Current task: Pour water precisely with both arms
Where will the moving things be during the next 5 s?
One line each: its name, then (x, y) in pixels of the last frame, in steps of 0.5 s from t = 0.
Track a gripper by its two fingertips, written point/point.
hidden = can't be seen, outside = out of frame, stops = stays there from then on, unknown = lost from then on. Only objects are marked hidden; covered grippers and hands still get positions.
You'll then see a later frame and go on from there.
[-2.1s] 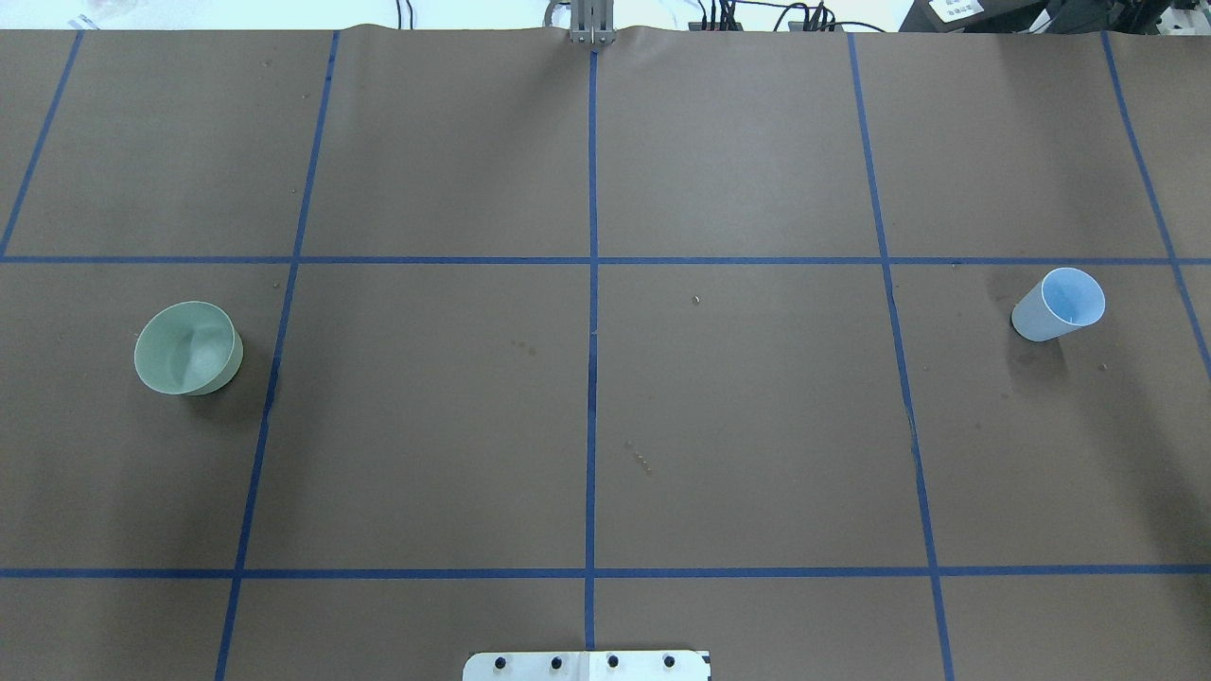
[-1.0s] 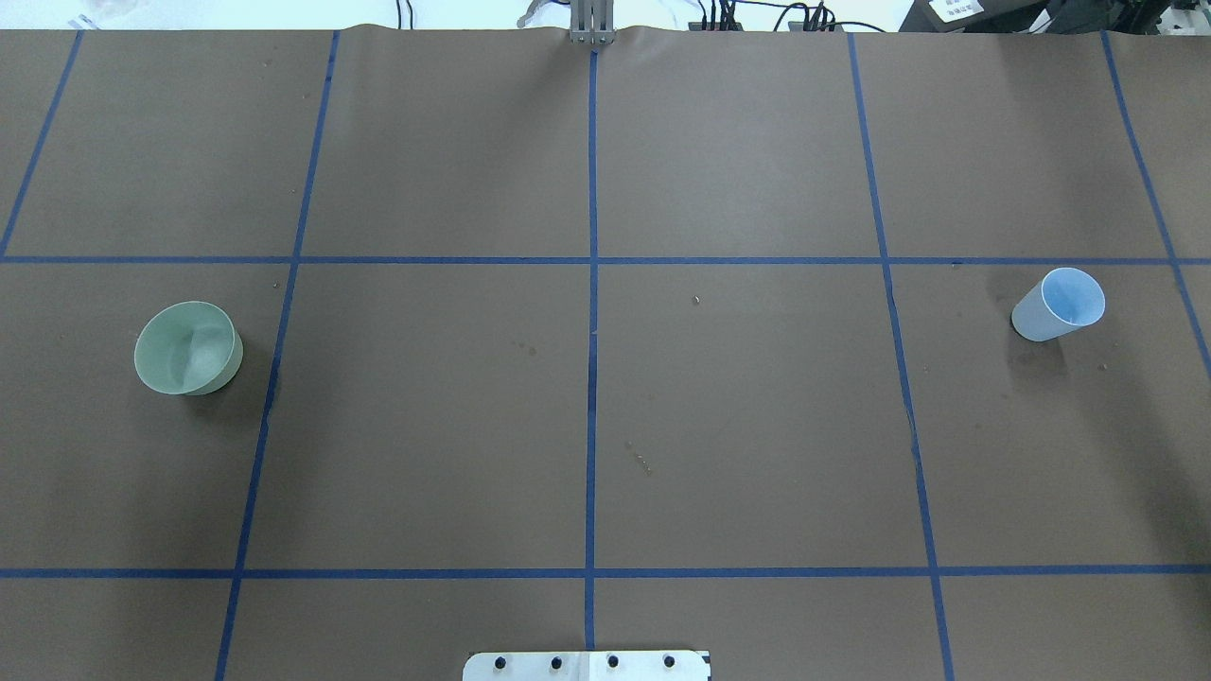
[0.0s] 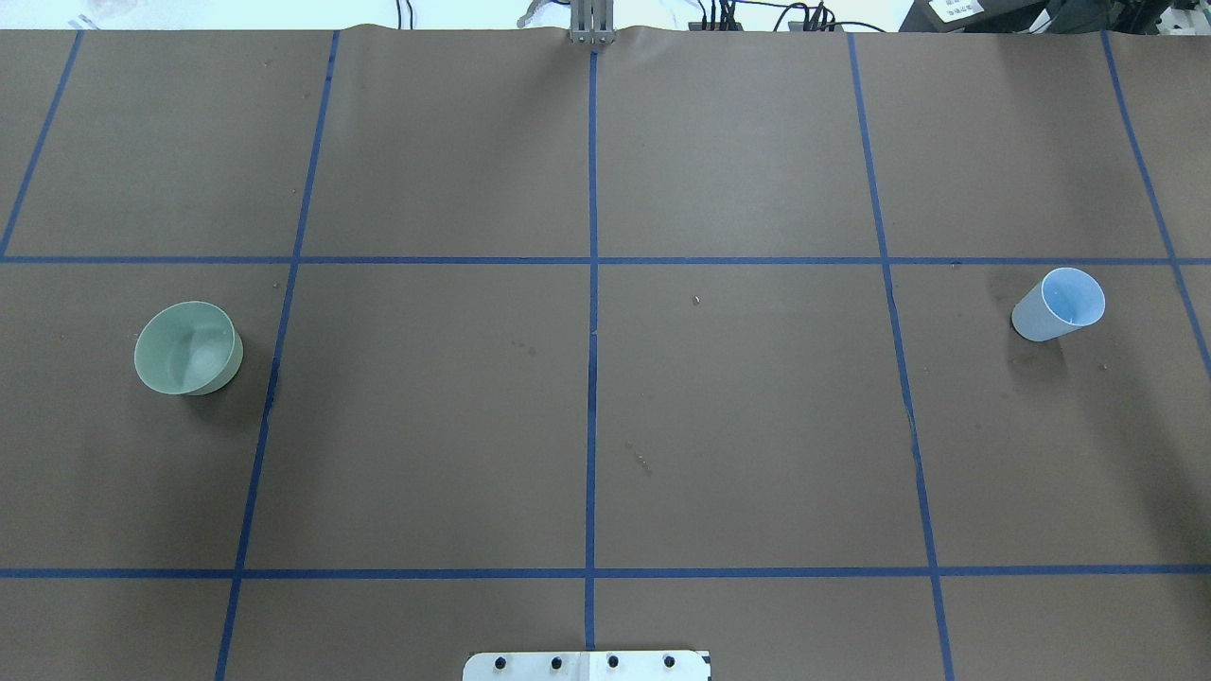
pale green bowl: (187, 348) (187, 348) (187, 348) (187, 348) (186, 348) (207, 341) (288, 316) (414, 324) (572, 354) (594, 367) (592, 369)
robot's left gripper: outside outside/(6, 309) (57, 313)/(128, 316) (93, 332)/(158, 336) (108, 345)/(164, 350) (146, 353)/(148, 353) (215, 329)/(216, 329) (399, 334)/(401, 334) (531, 363)/(532, 363) (546, 375)/(548, 374) (545, 377)/(546, 376)

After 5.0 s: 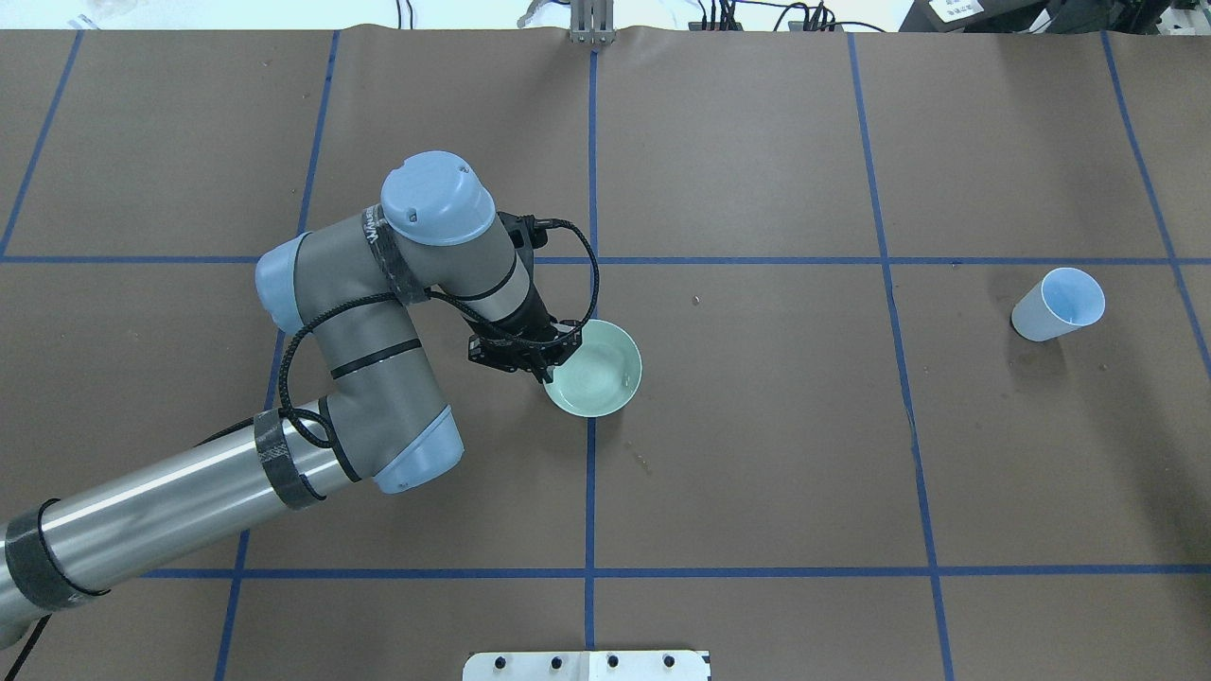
robot's left gripper: (545, 377)/(546, 376) (543, 378)/(546, 377) (516, 368)/(575, 360) (472, 335)/(539, 322) (441, 329)/(509, 316) stops
robot's right gripper: outside outside outside outside (1163, 320)/outside (1093, 349)/(1137, 315) (1078, 367)/(1121, 331) (1066, 359)/(1112, 330) (1061, 353)/(1109, 327) (1042, 347)/(1091, 319) (1032, 343)/(1082, 315)

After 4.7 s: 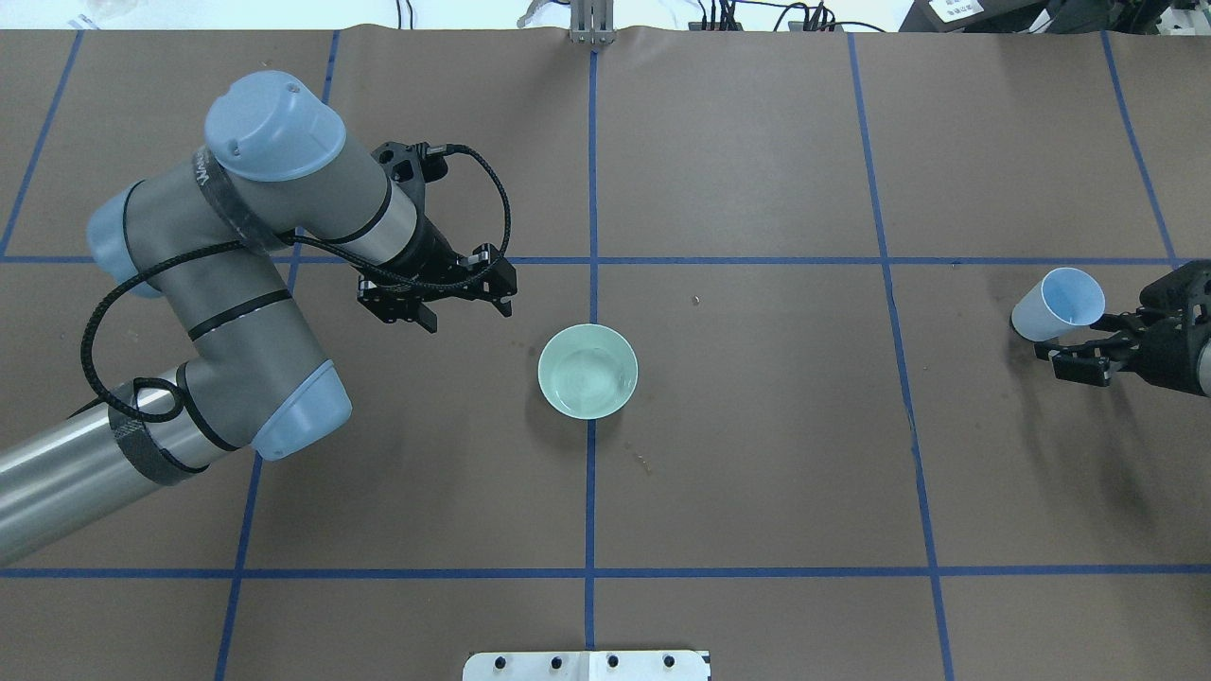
light blue cup: (1058, 305) (1058, 305) (1060, 301) (1061, 299) (1060, 299) (1060, 299) (1057, 298) (998, 288) (901, 273) (805, 258) hidden
robot's left gripper: (437, 324)/(505, 310) (437, 324)/(505, 310) (437, 323)/(505, 309) (437, 323)/(505, 309) (436, 323)/(504, 308) (436, 323)/(504, 309) (435, 323)/(503, 309) (435, 320)/(504, 306) (423, 301)/(492, 285) (350, 249)/(417, 233) (233, 206)/(298, 198)
robot's right gripper: (1038, 347)/(1088, 320) (1029, 337)/(1078, 309) (1033, 332)/(1081, 304) (1034, 324)/(1083, 295) (1033, 319)/(1081, 290) (1026, 313)/(1073, 284) (1028, 310)/(1071, 282) (1008, 293)/(1044, 269) (930, 242)/(970, 218) (785, 261)/(829, 233) (672, 346)/(718, 311)

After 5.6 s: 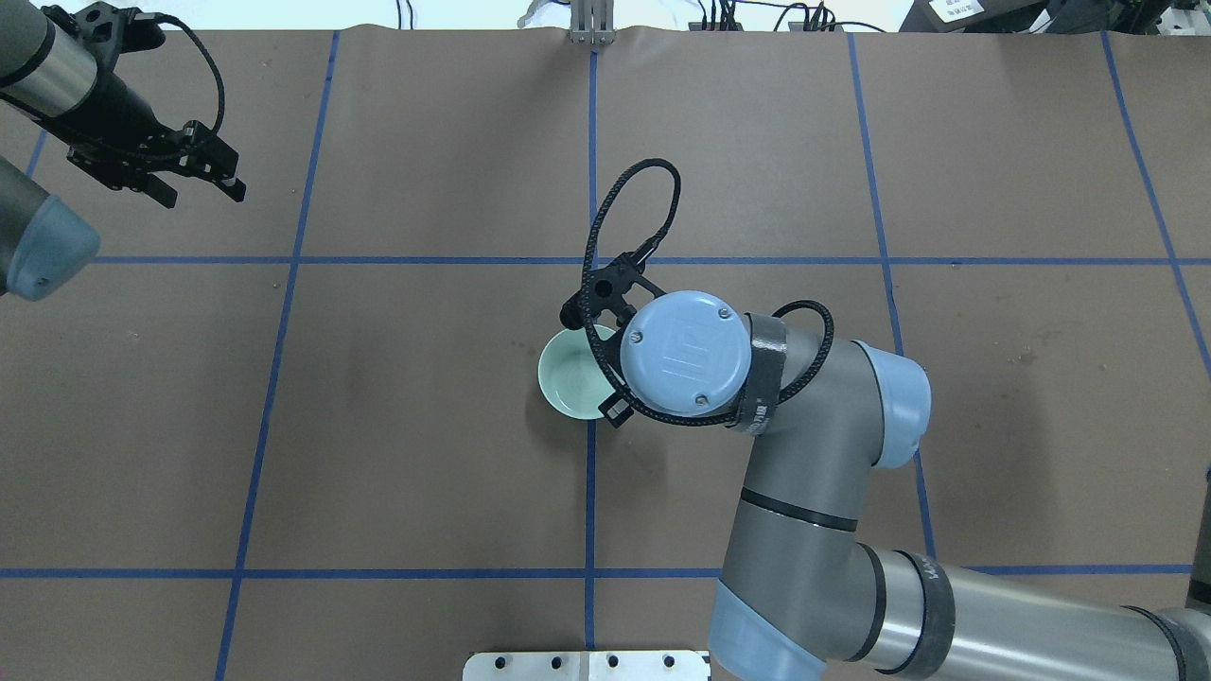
light blue cup: hidden hidden hidden hidden hidden hidden hidden hidden hidden (998, 240) (1107, 274)
robot's left gripper: (174, 200)/(237, 195) (169, 200)/(233, 195) (165, 203)/(229, 198) (163, 206)/(227, 200) (163, 208)/(227, 202) (163, 209)/(227, 203) (162, 211)/(227, 205) (146, 193)/(214, 184) (111, 180)/(181, 167) (48, 163)/(121, 155) (32, 162)/(105, 156)
robot's right gripper: (633, 397)/(674, 359) (617, 405)/(653, 363) (620, 405)/(652, 360) (630, 396)/(656, 347) (634, 388)/(656, 337) (625, 384)/(648, 332) (622, 380)/(659, 336) (660, 344)/(710, 314) (797, 252)/(851, 233) (969, 240)/(1017, 229) (1080, 278)/(1121, 266)

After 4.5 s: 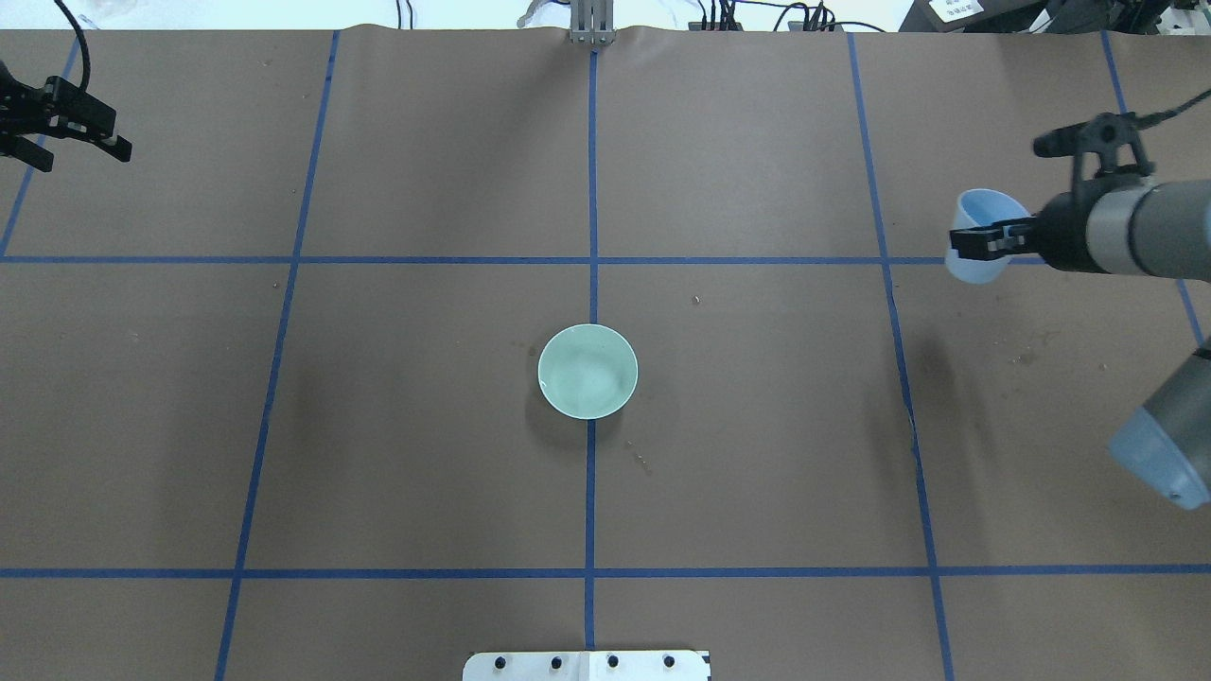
light blue cup: (988, 236) (1096, 270) (1103, 314) (1067, 343) (1072, 349) (1079, 353) (1089, 362) stops
robot's left gripper: (53, 164)/(126, 155) (32, 162)/(105, 156) (30, 163)/(104, 156) (28, 163)/(102, 156) (27, 163)/(101, 156) (27, 162)/(101, 155) (27, 161)/(101, 155) (26, 162)/(100, 155) (30, 162)/(105, 155) (187, 235)/(261, 223) (377, 348)/(451, 340)
robot's right gripper: (951, 240)/(1001, 228) (1073, 275)/(1114, 263) (1072, 323)/(1108, 302) (1039, 354)/(1073, 329) (1047, 359)/(1082, 333) (1053, 363)/(1089, 338) (1061, 376)/(1110, 341) (1096, 396)/(1146, 359) (1134, 425)/(1181, 387) (1180, 429)/outside outside

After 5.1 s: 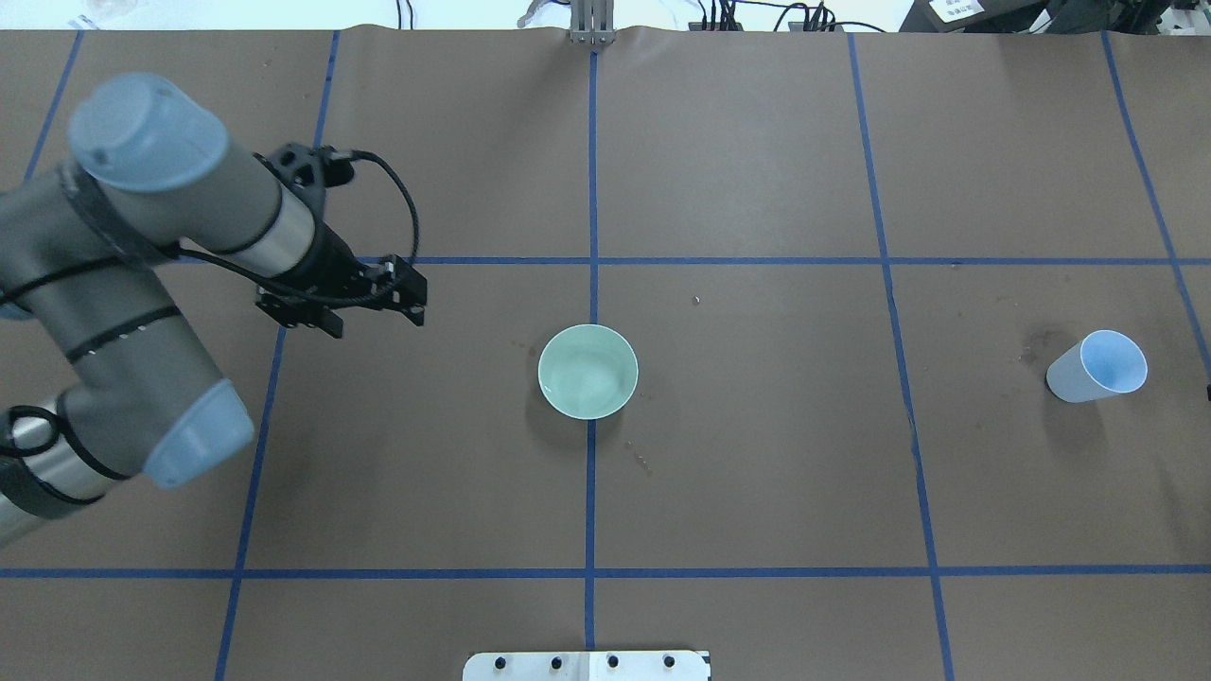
pale green bowl: (587, 371) (587, 371) (587, 371) (589, 373) (560, 330) (385, 315) (199, 333) (112, 355) (88, 360) (84, 364) (81, 368)
robot's left gripper: (418, 366)/(491, 359) (503, 382)/(571, 376) (523, 384)/(564, 380) (539, 382)/(547, 382) (519, 341)/(521, 341) (348, 310)/(349, 310) (132, 326)/(133, 326) (65, 353)/(66, 353) (35, 354)/(36, 355) (26, 359)/(28, 359) (16, 358)/(38, 359)

